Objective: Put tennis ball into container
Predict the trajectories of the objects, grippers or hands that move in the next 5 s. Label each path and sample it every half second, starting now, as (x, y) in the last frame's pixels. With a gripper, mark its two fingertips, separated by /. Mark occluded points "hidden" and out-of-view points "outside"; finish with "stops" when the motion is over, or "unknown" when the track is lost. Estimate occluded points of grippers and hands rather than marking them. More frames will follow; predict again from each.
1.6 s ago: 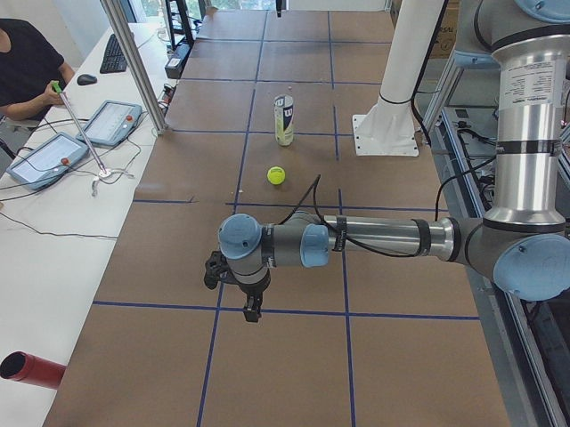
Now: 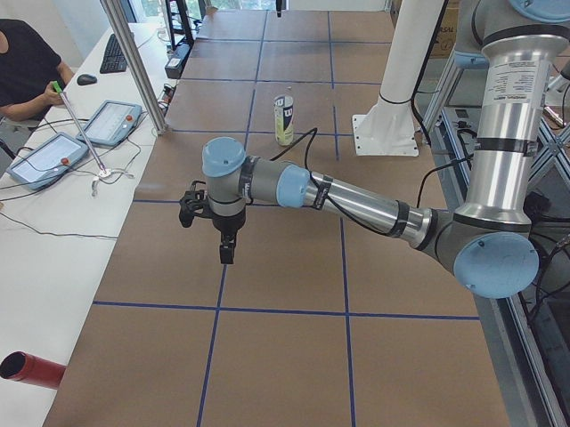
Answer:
yellow tennis ball: hidden hidden hidden (276, 175) (276, 175) (276, 175) (276, 175) (276, 175) (276, 175) (276, 174) (275, 144)
black robot gripper: (226, 264)/(228, 258) (235, 236)/(237, 230) (244, 207)/(245, 202) (253, 178)/(254, 174) (261, 176)/(262, 172) (268, 178)/(269, 173) (271, 180)/(271, 175) (273, 182)/(273, 176) (274, 184)/(274, 178) (276, 180)/(276, 174) (276, 149)/(275, 143)

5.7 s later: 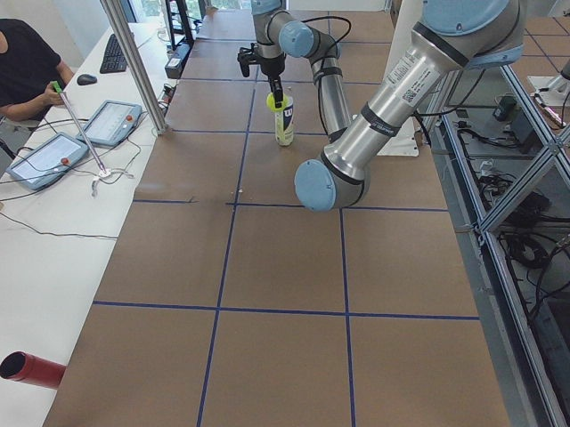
black robot gripper: (279, 107)/(277, 101) (281, 100)/(280, 94) (284, 96)/(283, 90) (285, 97)/(284, 92) (286, 99)/(285, 94) (280, 104)/(280, 99) (259, 136)/(259, 131) (243, 193)/(244, 187) (241, 258)/(243, 252) (240, 311)/(243, 304) (241, 322)/(244, 314)

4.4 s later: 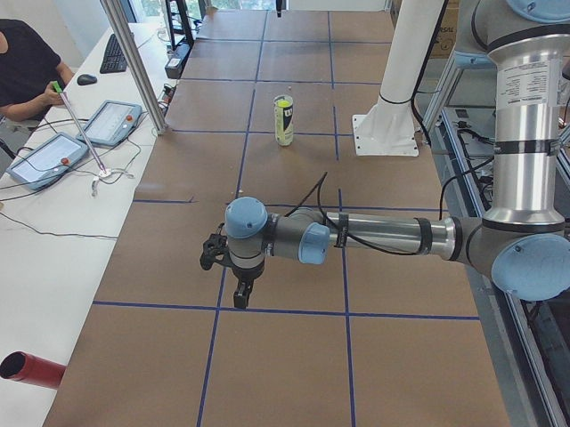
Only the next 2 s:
black robot gripper: (240, 309)/(243, 302) (241, 320)/(244, 312) (241, 325)/(243, 317) (239, 318)/(241, 311) (240, 318)/(242, 311)

